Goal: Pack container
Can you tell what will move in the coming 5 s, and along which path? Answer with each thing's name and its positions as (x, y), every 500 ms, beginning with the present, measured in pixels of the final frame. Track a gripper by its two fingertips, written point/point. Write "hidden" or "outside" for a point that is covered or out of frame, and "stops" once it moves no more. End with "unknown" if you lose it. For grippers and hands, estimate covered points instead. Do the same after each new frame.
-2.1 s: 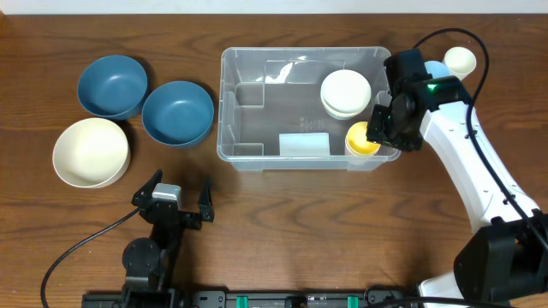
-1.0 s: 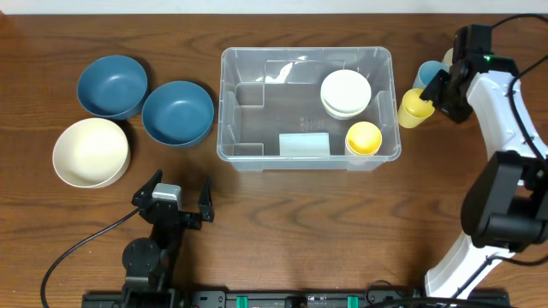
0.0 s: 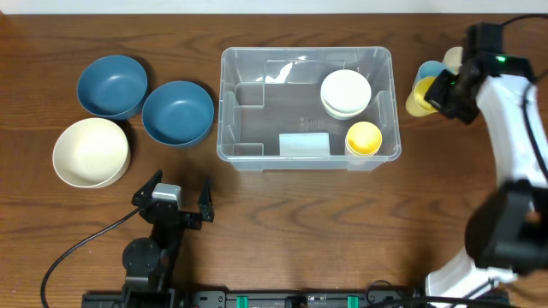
yellow cup: (423, 97) (384, 104) (370, 127) (365, 137) stops
light blue cup: (429, 79) (429, 79) (429, 79) (429, 79) (428, 81) (427, 81) (425, 85) (423, 90) (423, 92) (381, 107) (366, 130)
robot's right gripper: (439, 105)/(439, 105) (397, 113)/(399, 114) (385, 133)/(388, 134) (369, 123)/(397, 132) (413, 71)/(439, 88) (434, 75)/(454, 94) (430, 92)/(439, 99) (438, 99)/(438, 99) (451, 96)/(451, 96) (388, 115)/(388, 115) (383, 138)/(387, 140)

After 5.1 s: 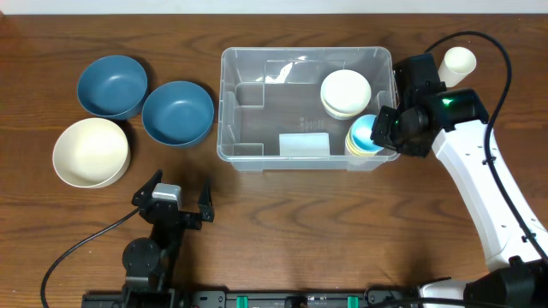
cream cup: (456, 67) (456, 67) (456, 67) (456, 67) (456, 67) (454, 75) (454, 73) (439, 73) (372, 105) (373, 126) (367, 133)
robot's right gripper: (377, 136)/(393, 142) (388, 93)/(409, 103) (463, 64)/(480, 81) (466, 65)/(480, 80) (464, 66)/(476, 80) (458, 86)/(462, 90) (462, 92)/(462, 92) (424, 84)/(424, 84) (386, 115)/(386, 115) (386, 134)/(387, 135) (372, 128)/(387, 133)

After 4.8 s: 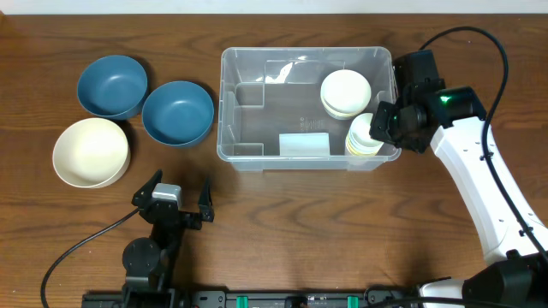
robot's left gripper: (162, 170)/(207, 176) (162, 170)/(207, 176) (162, 170)/(207, 176) (162, 170)/(207, 176) (177, 171)/(218, 180) (215, 185)/(243, 199) (188, 152)/(226, 151) (157, 100)/(206, 103) (143, 128)/(175, 97) (162, 148)/(178, 114) (177, 142)/(177, 141)
robot's right gripper: (375, 130)/(390, 135) (396, 97)/(413, 105) (487, 95)/(511, 119) (491, 95)/(529, 128) stops

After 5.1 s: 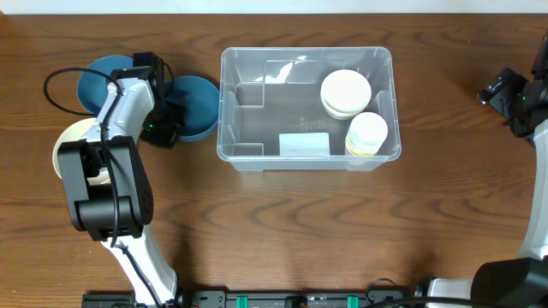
dark blue bowl: (188, 109) (180, 84) (156, 62) (235, 74) (275, 98) (283, 105) (287, 108) (290, 115) stops
robot's left gripper: (176, 140)/(177, 139) (170, 126)/(171, 125) (134, 98)/(135, 97) (204, 91)/(205, 91) (241, 109)/(242, 109) (254, 115)/(254, 115) (254, 115)/(256, 115) (251, 116)/(259, 114) (243, 107)/(266, 103) (146, 69)/(176, 57) (126, 47)/(155, 40)

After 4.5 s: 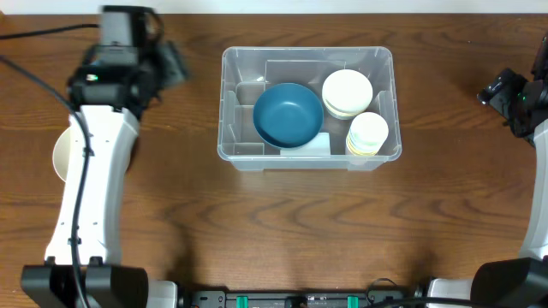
dark blue bowl: hidden hidden (111, 92) (110, 95) (110, 63) (213, 76) (275, 100) (287, 112) stops
cream bowl: (91, 153) (91, 153) (88, 165) (83, 190) stops
robot's left gripper: (146, 69)/(176, 57) (126, 47)/(155, 40) (134, 87)/(155, 84) (144, 86)/(145, 86) (150, 42)/(151, 42) (268, 87)/(269, 88) (304, 114)/(305, 114) (297, 106)/(320, 123) (167, 95)/(205, 95) (105, 163)/(130, 142) (113, 179)/(134, 157)

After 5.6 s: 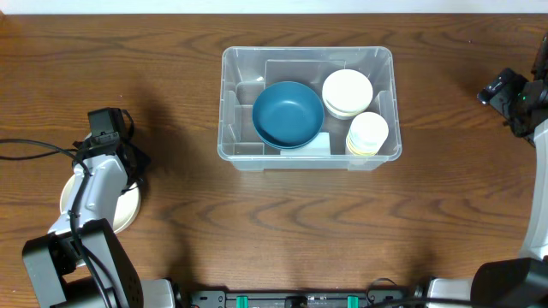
cream bowl: (100, 200) (120, 168) (164, 102) (247, 81) (274, 94) (284, 105) (289, 112) stops
robot's left gripper: (127, 172)/(128, 171) (141, 134)/(142, 134) (185, 75)/(186, 75) (302, 102)/(302, 102) (303, 109)/(310, 114) (283, 94)/(304, 105) (202, 89)/(258, 102) (132, 177)/(191, 190) (82, 203)/(147, 201) (100, 180)/(157, 174) (129, 165)/(177, 161)

